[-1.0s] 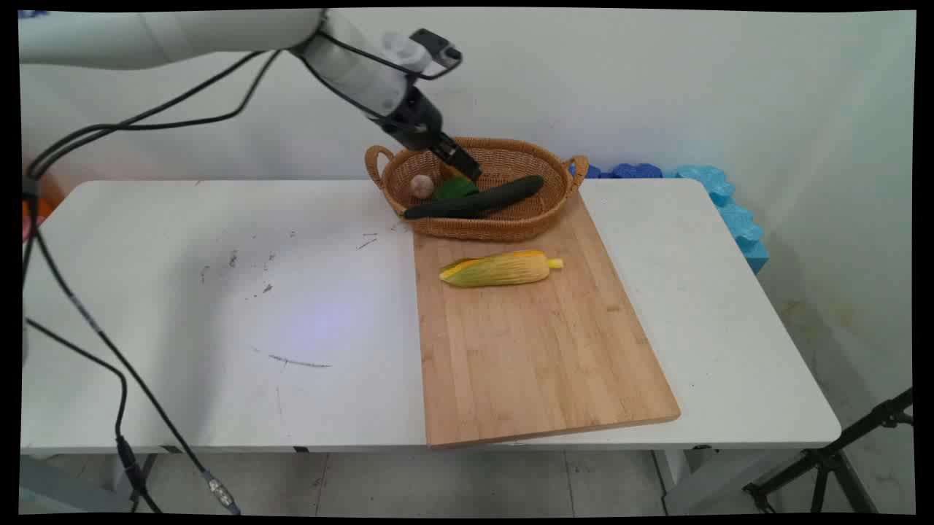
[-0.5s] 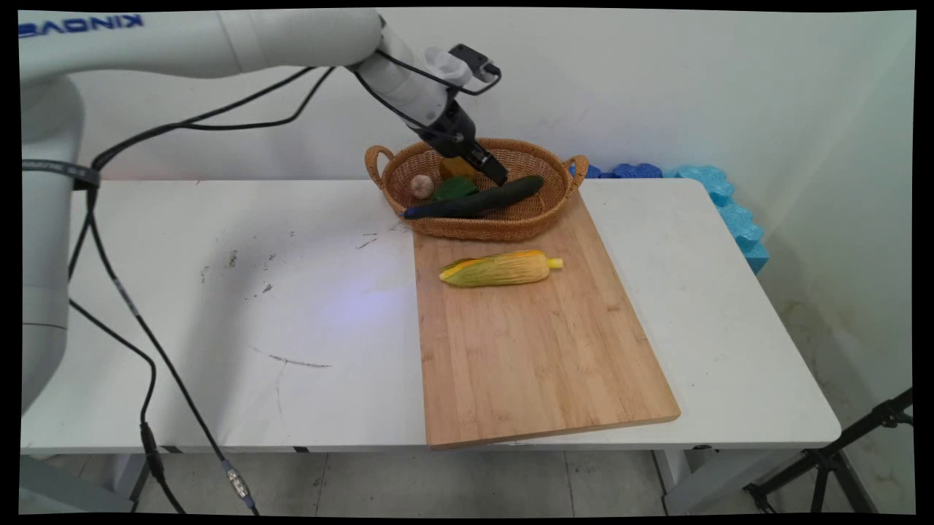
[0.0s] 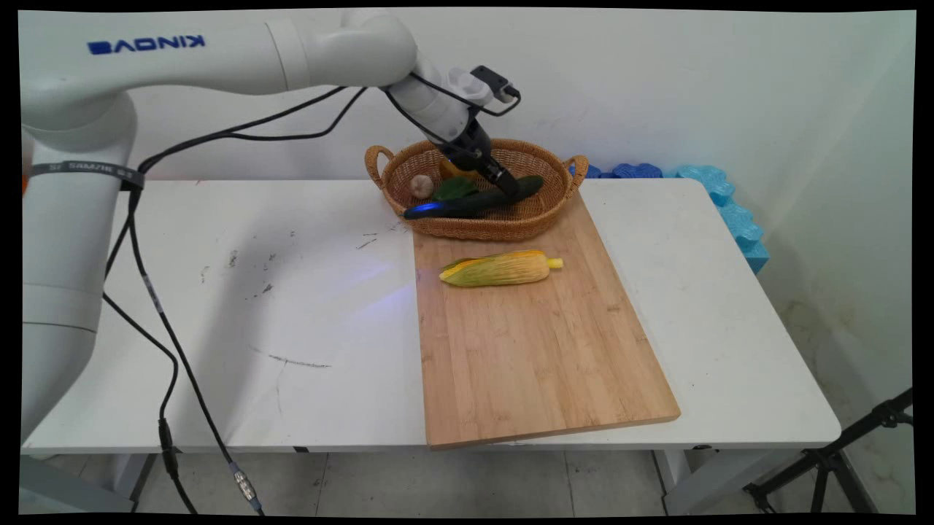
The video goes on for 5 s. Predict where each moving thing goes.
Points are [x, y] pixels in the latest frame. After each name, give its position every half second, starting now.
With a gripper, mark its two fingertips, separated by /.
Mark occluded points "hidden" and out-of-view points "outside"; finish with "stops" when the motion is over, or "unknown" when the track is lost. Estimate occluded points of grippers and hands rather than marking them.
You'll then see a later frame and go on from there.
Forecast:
dark green cucumber: [477, 201] [477, 201] [477, 201] [474, 195] [468, 183] [471, 167] [478, 174] [485, 203] [489, 239] [490, 263] [490, 274]
black robot gripper: [515, 198]/[514, 185] [515, 205]/[514, 189] [509, 206]/[507, 191] [505, 196]/[504, 183] [501, 181]/[501, 169] [506, 167]/[506, 154] [517, 180]/[517, 166] [523, 212]/[525, 198] [527, 252]/[531, 236] [525, 276]/[530, 260] [522, 286]/[526, 269]

